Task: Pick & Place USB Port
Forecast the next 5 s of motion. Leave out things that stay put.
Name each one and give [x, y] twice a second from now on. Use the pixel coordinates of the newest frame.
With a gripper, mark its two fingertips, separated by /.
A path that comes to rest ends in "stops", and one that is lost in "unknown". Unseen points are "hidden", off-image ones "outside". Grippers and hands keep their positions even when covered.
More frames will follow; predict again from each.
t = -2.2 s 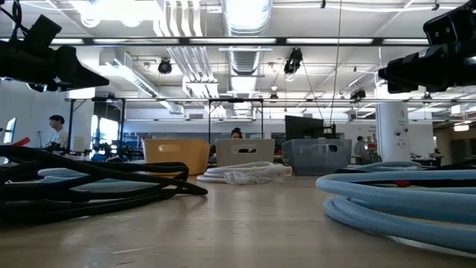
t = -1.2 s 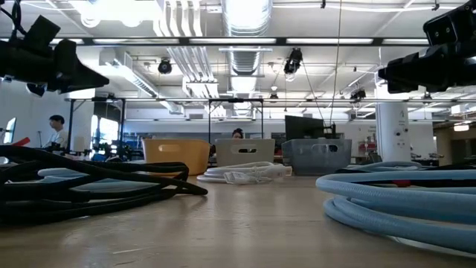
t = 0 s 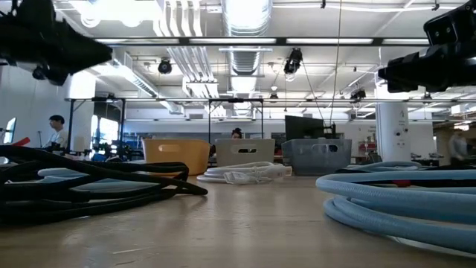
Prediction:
bundled black cable: [65, 167] [65, 167] [65, 167] [65, 167] [65, 167] [65, 167] [65, 167] [65, 167] [65, 167] [65, 167] [79, 151]
robot's left gripper: [111, 56]/[112, 50] [110, 30]/[108, 22] [116, 41]/[114, 35] [121, 44]/[120, 37] [115, 65]/[115, 56] [115, 72]/[117, 61] [112, 62]/[112, 50] [80, 101]/[83, 94] [58, 148]/[64, 149] [61, 156]/[70, 159] [61, 173]/[69, 176]
robot's right gripper: [384, 73]/[380, 74] [385, 70]/[381, 71] [380, 18]/[377, 22] [367, 38]/[362, 46] [363, 33]/[356, 44] [359, 26]/[352, 37] [319, 30]/[315, 40] [277, 54]/[277, 63] [257, 73]/[258, 79] [245, 85]/[247, 90] [248, 84]/[250, 89]

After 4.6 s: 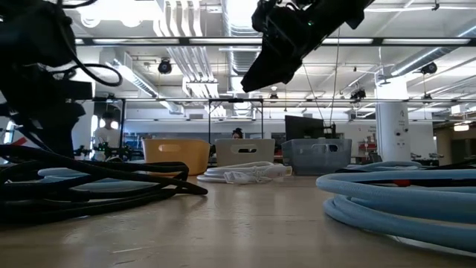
bundled black cable: [65, 167] [82, 147] [99, 127] [150, 101] [175, 135] [180, 151] hidden hidden hidden hidden hidden
robot's left gripper: [63, 156]/[72, 160] [63, 175]/[69, 178] [113, 136]/[115, 136] [168, 90]/[171, 91] [182, 139]/[185, 140] [183, 159]/[188, 161] [177, 134]/[184, 136] [179, 94]/[185, 94] [167, 85]/[170, 81] [149, 88]/[147, 78] [150, 92]/[145, 73]
robot's right gripper: [244, 85]/[246, 90] [249, 86]/[251, 90] [250, 86]/[251, 91] [264, 94]/[264, 98] [276, 104]/[276, 108] [281, 108]/[281, 112] [285, 113]/[285, 116] [294, 120]/[294, 123] stops

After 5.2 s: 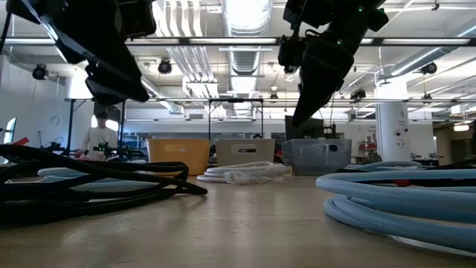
loosely coiled black cable: [89, 185] [89, 185] [94, 187] [97, 188] [119, 160] [155, 112] [175, 109] [184, 137] [179, 152] stops
robot's left gripper: [147, 99]/[141, 80] [145, 170]/[137, 157] [153, 173]/[144, 157] [157, 193]/[154, 175] [174, 186]/[174, 184] [198, 102]/[198, 102] [190, 83]/[191, 83] [191, 129]/[192, 128] [180, 147]/[184, 148] [178, 130]/[185, 131] [183, 105]/[189, 103]
robot's right gripper: [295, 122]/[295, 125] [295, 123]/[293, 125] [296, 123]/[293, 125] [296, 123]/[293, 124] [296, 123]/[293, 124] [307, 128]/[303, 129] [308, 129]/[304, 130] [307, 129]/[303, 130] [310, 131]/[306, 132] [313, 134]/[311, 136] [355, 154]/[352, 155]

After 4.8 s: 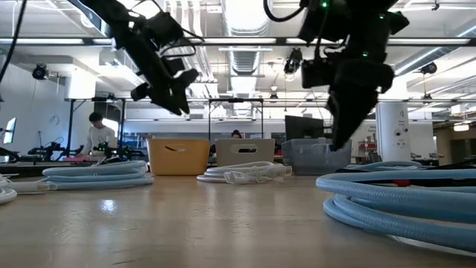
black cable with red strap: [410, 176] [413, 176] [411, 176] [395, 169] [335, 133] [277, 95] [268, 52] [262, 49] [255, 57] [248, 64] [242, 76]
robot's left gripper: [180, 112]/[187, 111] [184, 103]/[191, 101] [185, 103]/[191, 101] [185, 103]/[191, 101] [204, 90]/[208, 87] [221, 69]/[221, 67] [219, 62]/[218, 59] [220, 55]/[221, 50] [242, 76]/[246, 67] [260, 74]/[264, 67] [257, 87]/[259, 84]
robot's right gripper: [340, 148]/[337, 149] [365, 163]/[363, 163] [382, 185]/[380, 183] [376, 183]/[375, 183] [310, 131]/[309, 132] [251, 82]/[251, 82] [255, 41]/[255, 42] [252, 24]/[252, 26] [235, 38]/[235, 39] [236, 47]/[236, 48] [245, 49]/[244, 55]

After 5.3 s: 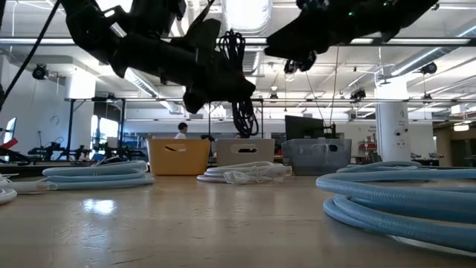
black cable with red strap: [239, 84] [196, 74] [181, 123] [176, 149] [175, 157] stops
robot's left gripper: [252, 92]/[253, 89] [201, 89]/[204, 88] [183, 135]/[187, 134] [175, 154]/[182, 154] [184, 120]/[191, 118] [201, 96]/[205, 92] [203, 91]/[206, 88] stops
robot's right gripper: [268, 43]/[266, 52] [286, 39]/[284, 48] [285, 43]/[283, 51] [285, 44]/[283, 51] [288, 51]/[286, 56] [283, 59]/[280, 66] [258, 121]/[255, 124] [250, 175]/[249, 173] [250, 160]/[250, 157] [260, 174]/[258, 172] [247, 164]/[244, 161]

